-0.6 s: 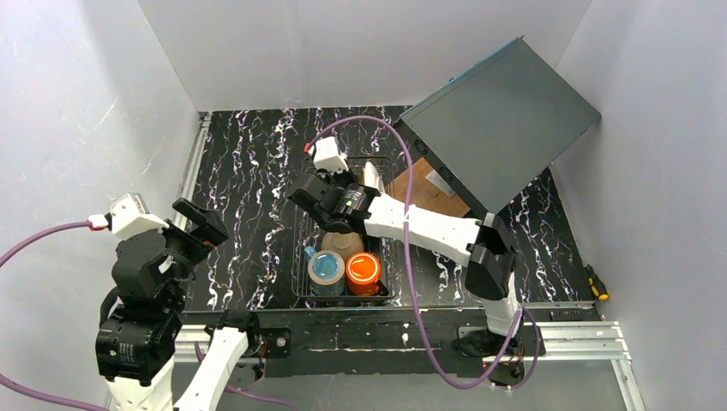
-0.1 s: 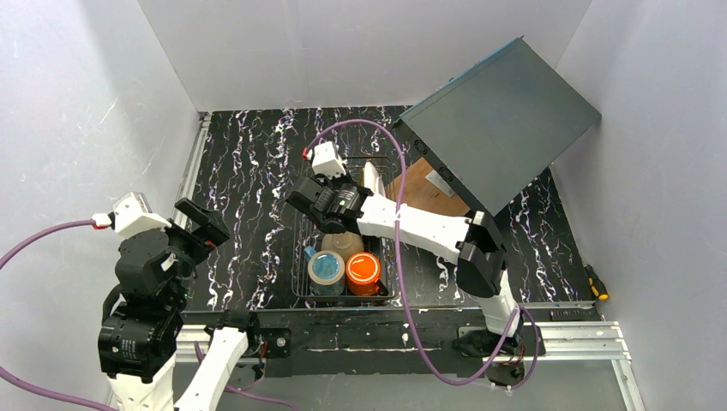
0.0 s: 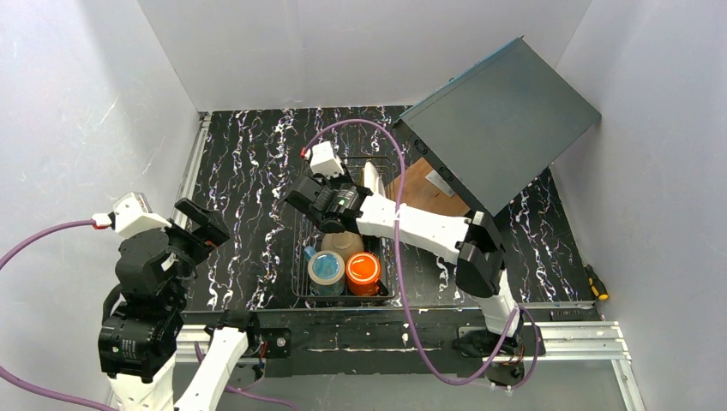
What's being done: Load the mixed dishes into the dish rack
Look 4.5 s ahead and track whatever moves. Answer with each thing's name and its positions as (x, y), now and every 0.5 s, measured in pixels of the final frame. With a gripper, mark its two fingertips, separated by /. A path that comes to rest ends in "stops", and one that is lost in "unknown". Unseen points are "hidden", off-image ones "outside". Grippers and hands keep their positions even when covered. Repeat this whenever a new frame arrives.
robot's left gripper: (182, 232)/(218, 211) (184, 232)/(219, 212) (192, 228)/(225, 208) (199, 224)/(231, 205) (199, 225)/(231, 206) (200, 226)/(232, 207) (201, 227)/(233, 208) (202, 225)/(235, 206) (202, 195)/(239, 186) (182, 177)/(222, 173)
robot's right gripper: (347, 186)/(355, 184) (333, 195)/(350, 189) (330, 180)/(368, 166) (306, 194)/(339, 174) (324, 178)/(345, 168) (340, 180)/(349, 177) (340, 183)/(363, 176) (342, 176)/(380, 162) (440, 154)/(484, 140) (514, 154)/(559, 148)

